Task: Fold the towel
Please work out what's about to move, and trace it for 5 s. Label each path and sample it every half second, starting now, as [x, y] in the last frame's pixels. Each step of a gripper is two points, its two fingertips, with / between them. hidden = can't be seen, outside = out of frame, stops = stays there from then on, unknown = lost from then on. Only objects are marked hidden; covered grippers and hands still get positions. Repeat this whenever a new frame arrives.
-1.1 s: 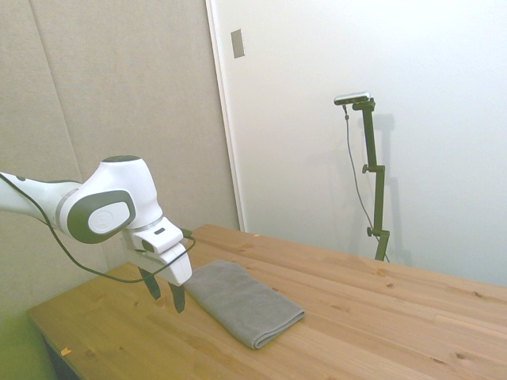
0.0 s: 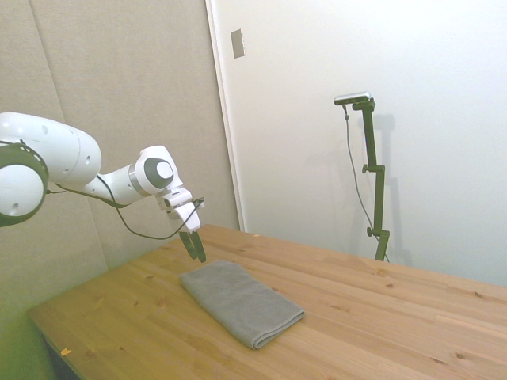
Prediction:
gray towel: [242, 302] [242, 302] [242, 302] [242, 302] [242, 302] [242, 302] [242, 302] [239, 297] [237, 290] [239, 288] [241, 289]
gripper: [203, 260]/[195, 257] [200, 257]/[193, 259] [207, 264]/[199, 268] [211, 265]/[203, 271] [212, 266]/[204, 272] [212, 267]/[204, 272] [210, 269]/[206, 271] [210, 263]/[209, 263] [207, 245]/[207, 245] [220, 245]/[220, 245] [230, 249]/[230, 249]

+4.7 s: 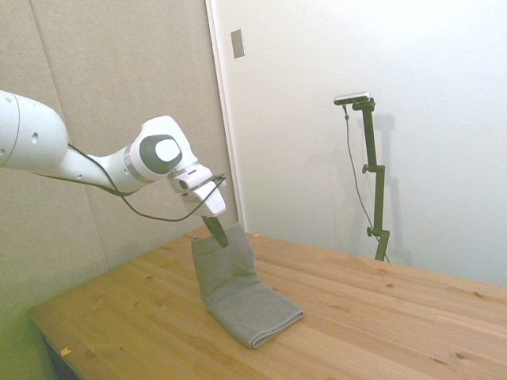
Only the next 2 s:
gray towel: [241, 288] [242, 290] [246, 298] [250, 306] [254, 313]
gripper: [227, 245]/[227, 245] [230, 252]/[230, 252] [252, 272]/[251, 272] [263, 287]/[263, 287] [241, 287]/[234, 282]

